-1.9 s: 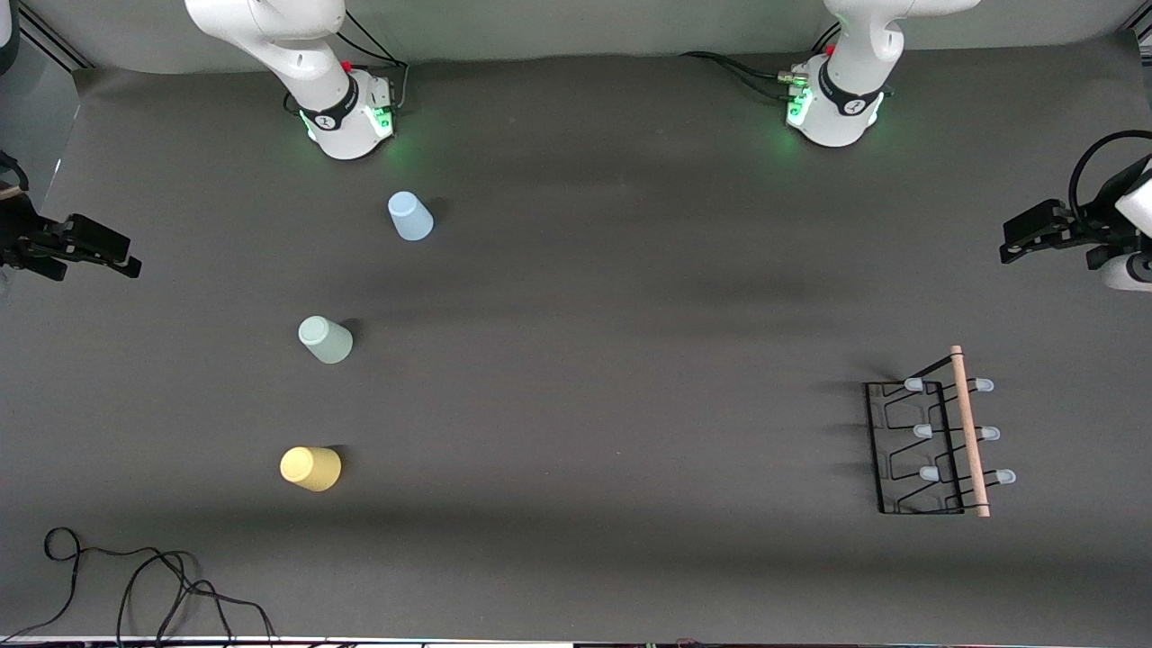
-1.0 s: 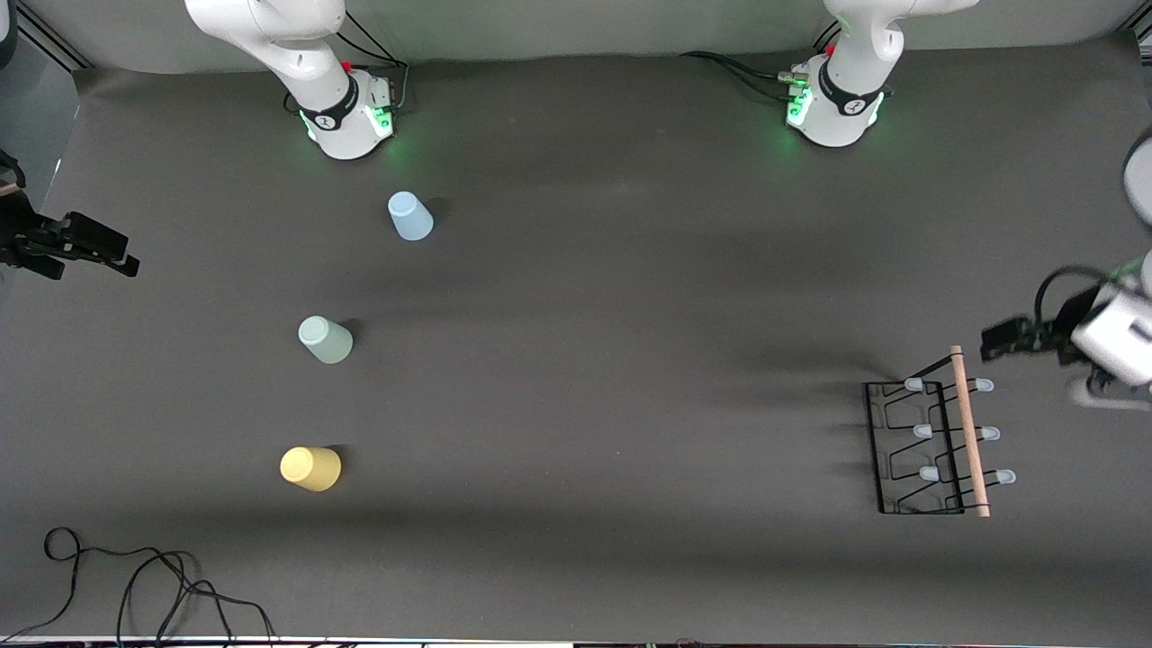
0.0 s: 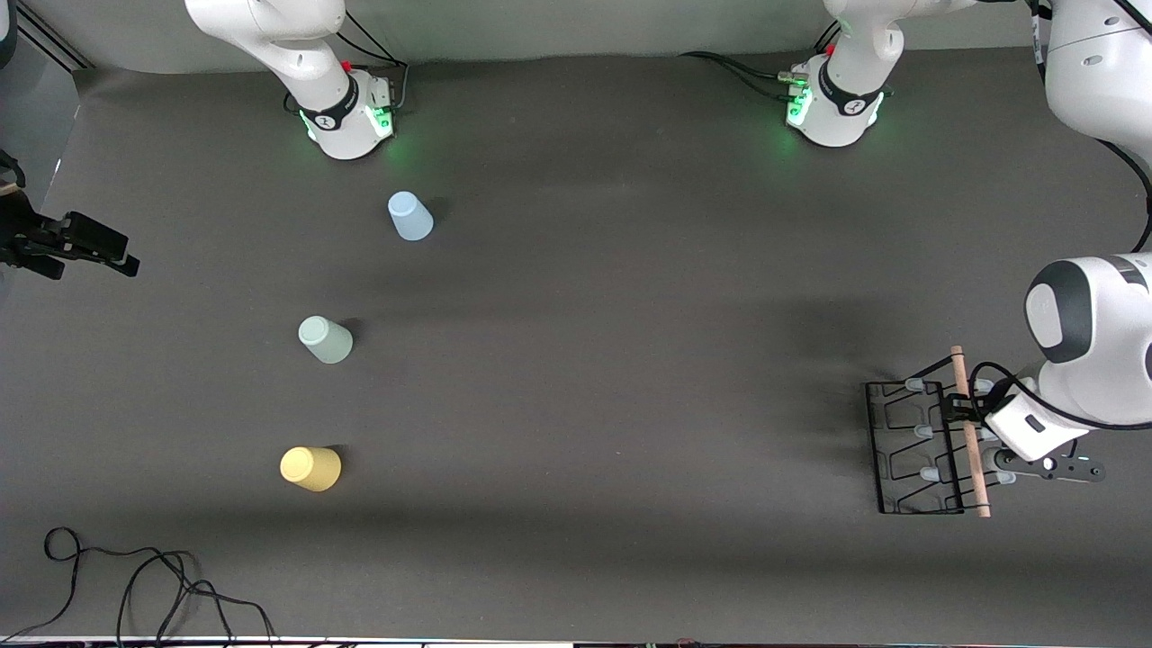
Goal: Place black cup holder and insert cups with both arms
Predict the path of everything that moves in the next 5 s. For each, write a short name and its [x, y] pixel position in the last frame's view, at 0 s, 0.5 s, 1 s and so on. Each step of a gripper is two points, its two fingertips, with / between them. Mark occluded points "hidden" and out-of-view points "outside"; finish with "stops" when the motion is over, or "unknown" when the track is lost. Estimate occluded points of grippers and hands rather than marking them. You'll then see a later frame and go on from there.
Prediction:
black wire cup holder with wooden handle: [932, 439] [936, 443] [909, 441] [810, 412] [669, 358] [553, 311] [519, 301] stops
robot's left gripper: [949, 416]/[983, 419] [959, 419]/[969, 421] [929, 416]/[940, 416] [815, 387]/[826, 386] [658, 315]/[669, 313] [544, 267]/[553, 267] [503, 276]/[512, 276] [499, 274]/[510, 274] [500, 300]/[554, 296] [709, 327]/[778, 319] [893, 290]/[969, 284]
robot's right gripper: [64, 273]/[133, 270] [64, 273]/[133, 270] [64, 273]/[133, 270] [65, 273]/[134, 270] [65, 273]/[134, 271] [63, 275]/[132, 273] [97, 279]/[165, 273] [165, 263]/[227, 255] [219, 294]/[274, 288] [280, 335]/[328, 331] [300, 340]/[343, 337]

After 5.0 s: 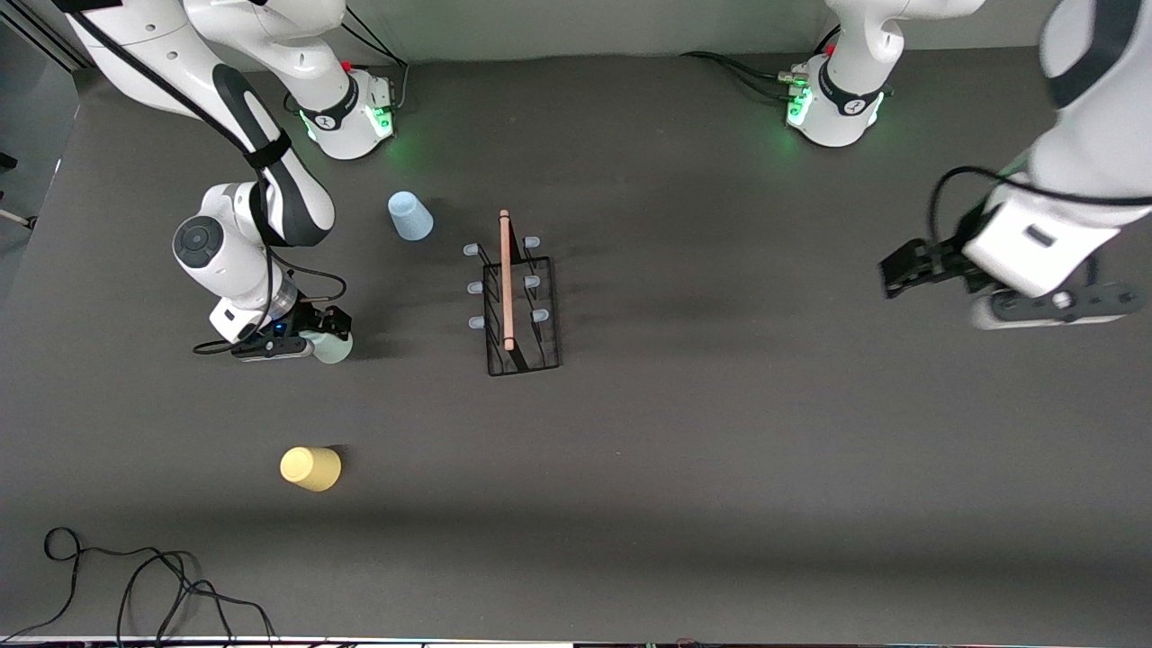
pale green cup: [326, 338] [317, 337] [249, 285] [295, 229] [420, 220] [453, 243] [467, 256] [477, 265] stops
robot's left gripper: [893, 290]/[969, 284] [977, 283]/[1056, 280] [1005, 284]/[1087, 288] [1023, 261]/[1105, 266] [1012, 259]/[1092, 264] [999, 251]/[1078, 257] [992, 249]/[1070, 257] [992, 250]/[1071, 257] [994, 250]/[1073, 257] [1011, 254]/[1091, 259] [1010, 257]/[1091, 263]
robot's right gripper: [300, 340]/[343, 337] [299, 332]/[331, 329] [230, 281]/[269, 279] [261, 214]/[300, 225] [418, 197]/[449, 218] [442, 226]/[469, 247] [464, 250]/[489, 270] [456, 238]/[492, 269] [372, 251]/[420, 281] [285, 302]/[338, 323] [285, 302]/[338, 323]

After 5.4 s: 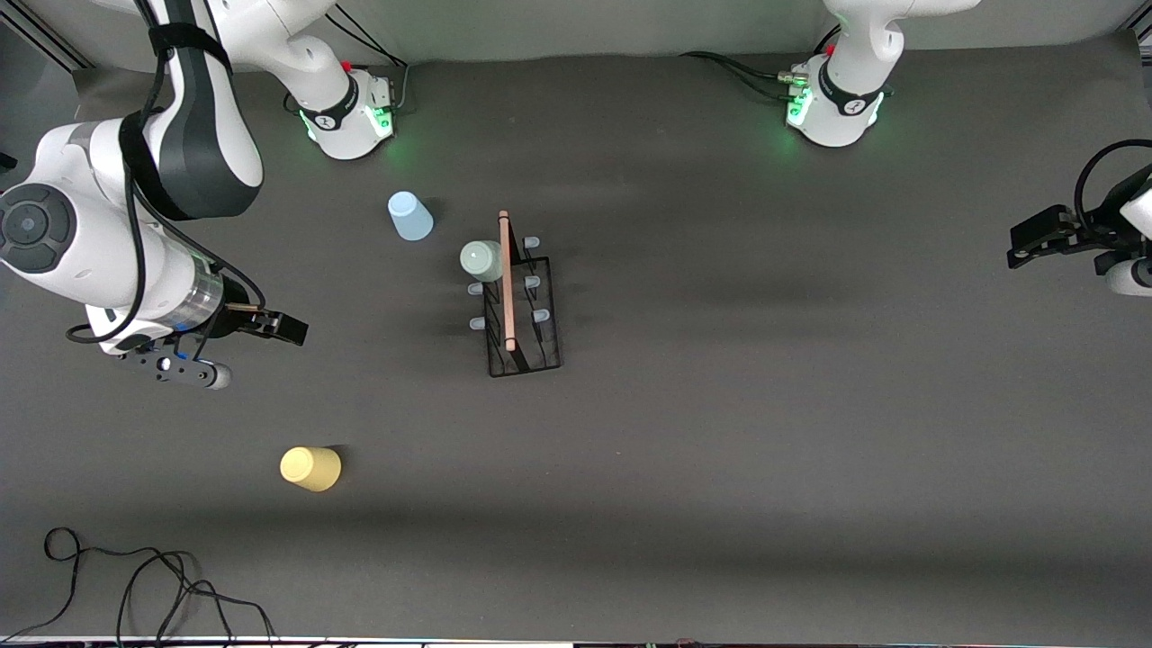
yellow cup: [311, 468] [311, 468] [311, 468] [311, 468] [311, 468] [311, 468] [311, 468] [311, 468] [311, 468] [299, 454] [315, 421]
robot's right gripper: [242, 325]/[299, 338] [243, 328]/[300, 340] [243, 330]/[300, 341] [241, 341]/[299, 348] [241, 347]/[299, 351] [179, 430]/[238, 426] [188, 438]/[248, 432] [232, 474]/[288, 469] [269, 476]/[320, 473] [285, 467]/[319, 464] [237, 409]/[274, 408]

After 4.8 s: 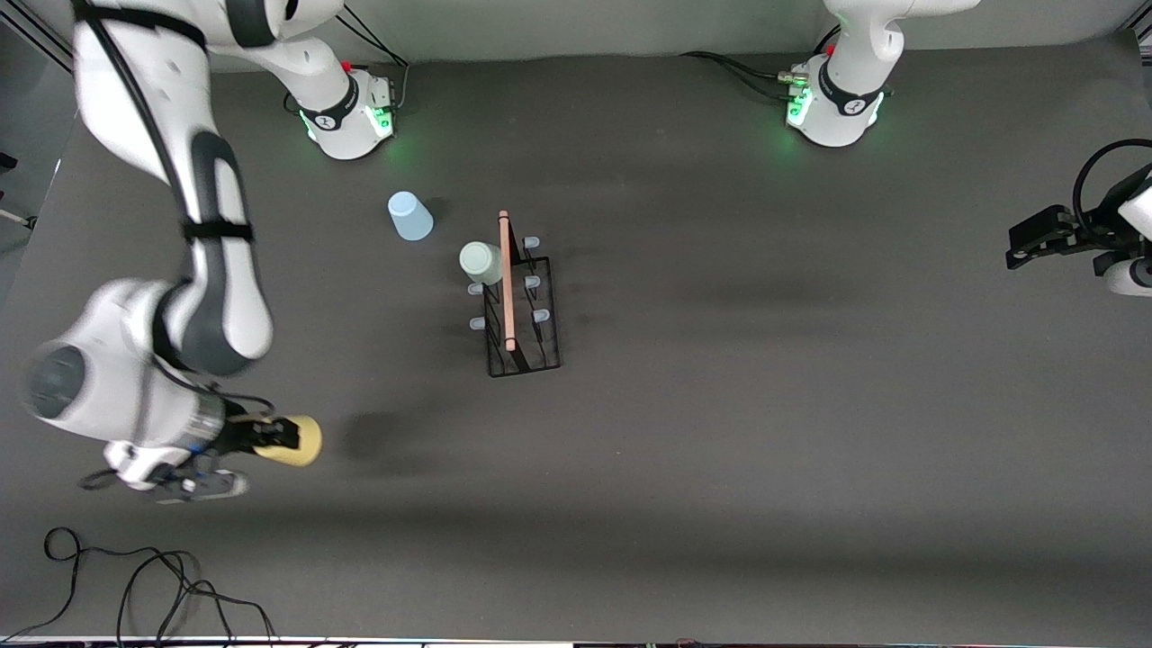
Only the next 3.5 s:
yellow cup: [286, 439] [354, 398] [421, 356] [479, 321] [481, 328] stops
robot's right gripper: [259, 448]/[295, 444] [285, 349]/[324, 357] [423, 300]/[456, 320] [452, 313]/[481, 333] [451, 325]/[480, 347] [433, 309]/[476, 342] [340, 268]/[398, 297] [187, 263]/[253, 274]

